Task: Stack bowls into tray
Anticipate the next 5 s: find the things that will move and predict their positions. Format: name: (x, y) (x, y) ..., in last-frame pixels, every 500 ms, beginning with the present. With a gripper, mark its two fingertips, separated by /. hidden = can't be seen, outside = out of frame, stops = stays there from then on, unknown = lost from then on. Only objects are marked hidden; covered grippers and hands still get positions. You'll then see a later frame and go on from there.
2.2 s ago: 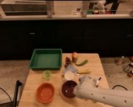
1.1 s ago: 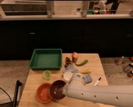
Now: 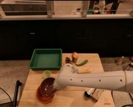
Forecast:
dark purple bowl: (48, 87) (46, 88) (45, 88) (45, 89) (46, 90) (46, 91) (47, 92) (47, 91) (48, 90) (48, 89) (48, 88)
orange bowl: (45, 93) (45, 93) (45, 93) (46, 93) (46, 93) (46, 93) (46, 93) (47, 92) (47, 92) (48, 91) (48, 90)
robot's right gripper: (57, 89)/(56, 89) (54, 89)/(53, 89) (54, 91)/(47, 90) (57, 91)/(42, 90) (58, 91)/(43, 88) (56, 93)/(41, 90) (56, 94)/(45, 91) (56, 94)/(49, 93) (53, 93)/(52, 93) (54, 92)/(53, 91) (55, 90)/(54, 90)

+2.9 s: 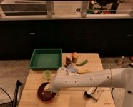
dark purple bowl: (47, 92) (47, 91) (48, 90) (48, 89) (48, 88) (49, 88) (49, 87) (50, 86) (50, 85) (50, 84) (51, 83)
orange bowl: (46, 93) (47, 92) (47, 92) (48, 91) (48, 90) (49, 89) (49, 89) (50, 88) (50, 87) (51, 86) (51, 86)
robot's right gripper: (58, 93)/(45, 90) (56, 94)/(48, 92) (53, 94)/(52, 93) (54, 92)/(53, 92) (55, 91)/(54, 90) (57, 90)/(54, 89) (58, 90)/(54, 89) (59, 89)/(55, 88) (60, 88)/(56, 87) (59, 87)/(58, 86) (59, 86)/(58, 85)

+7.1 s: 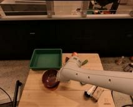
dark purple bowl: (51, 79) (52, 73) (52, 66) (52, 59) (51, 55) (50, 55) (48, 55) (47, 57) (46, 58) (46, 60) (47, 60)
orange bowl: (51, 81) (52, 76) (52, 68) (52, 61) (51, 57) (50, 57) (48, 57) (46, 59) (45, 60) (46, 61) (47, 61)
robot's right gripper: (60, 80)/(58, 80) (60, 76)/(58, 76) (60, 67)/(59, 66) (59, 60)/(58, 59) (58, 56)/(57, 55) (57, 56)/(56, 56) (55, 57)/(54, 57) (53, 58)/(52, 57) (55, 61)/(47, 58) (56, 62)/(46, 57) (56, 61)/(45, 56)

